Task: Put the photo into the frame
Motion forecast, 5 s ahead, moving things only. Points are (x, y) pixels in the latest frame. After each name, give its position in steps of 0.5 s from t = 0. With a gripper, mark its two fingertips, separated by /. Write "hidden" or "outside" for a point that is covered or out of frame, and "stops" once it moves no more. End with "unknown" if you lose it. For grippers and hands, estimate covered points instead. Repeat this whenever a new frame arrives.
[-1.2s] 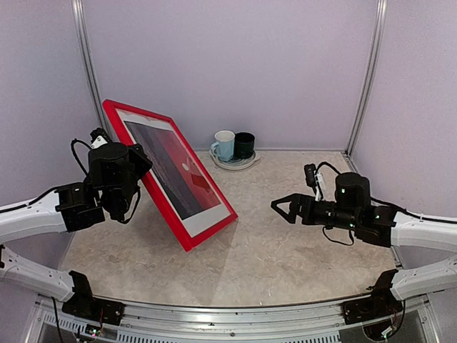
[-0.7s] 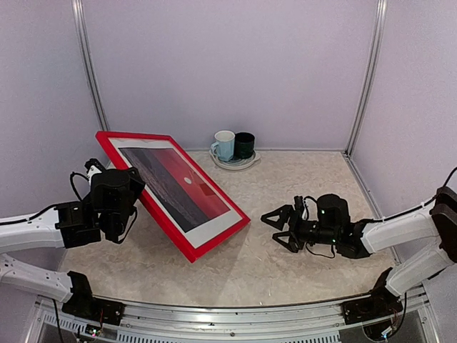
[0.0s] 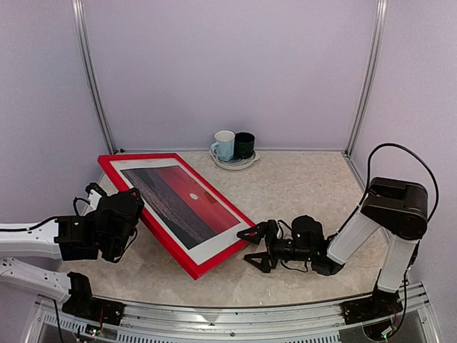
red picture frame with sunset photo: (181, 204) (187, 209) (191, 214) (192, 221) (191, 229) (192, 232) (195, 234) (196, 231) (201, 226) (210, 220) (217, 225)
robot's left gripper: (134, 196)/(136, 191) (138, 202)/(140, 197) (144, 210)/(146, 205) (144, 220)/(146, 213) (142, 235)/(147, 227) (139, 247)/(150, 234) (139, 253)/(153, 237) (138, 252)/(153, 235) (132, 246)/(146, 227) (130, 244)/(144, 224) (114, 223)/(126, 200)
robot's right gripper: (238, 234)/(244, 257) (242, 230)/(242, 247) (250, 236)/(250, 248) (252, 238)/(252, 247) (252, 236)/(252, 247) (253, 232)/(253, 245) (255, 227)/(255, 240) (255, 222)/(254, 233) (258, 215)/(259, 220) (266, 203)/(266, 206) (275, 205)/(275, 208)

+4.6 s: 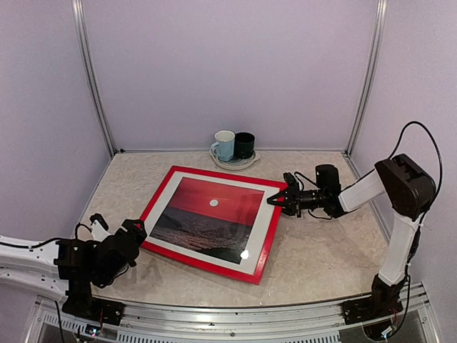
red picture frame with sunset photo: (212, 219) (219, 227) (221, 227) (224, 230) (226, 230) (228, 226) stops
robot's left gripper: (127, 241)/(141, 221) (115, 218)/(129, 196) (136, 211)/(154, 194) (156, 216)/(172, 201) (160, 217)/(176, 202) (161, 217)/(177, 203) (162, 219)/(178, 204) (151, 205)/(169, 191) (122, 174)/(144, 165) (100, 183)/(126, 182) (95, 183)/(118, 182)
robot's right gripper: (268, 202)/(269, 206) (276, 206)/(277, 209) (277, 204)/(278, 207) (276, 203)/(278, 207) (278, 205)/(283, 211) (278, 194)/(286, 201) (281, 190)/(291, 197) (295, 182)/(315, 188) (320, 177)/(341, 171) (334, 180)/(359, 174) (340, 183)/(364, 178)

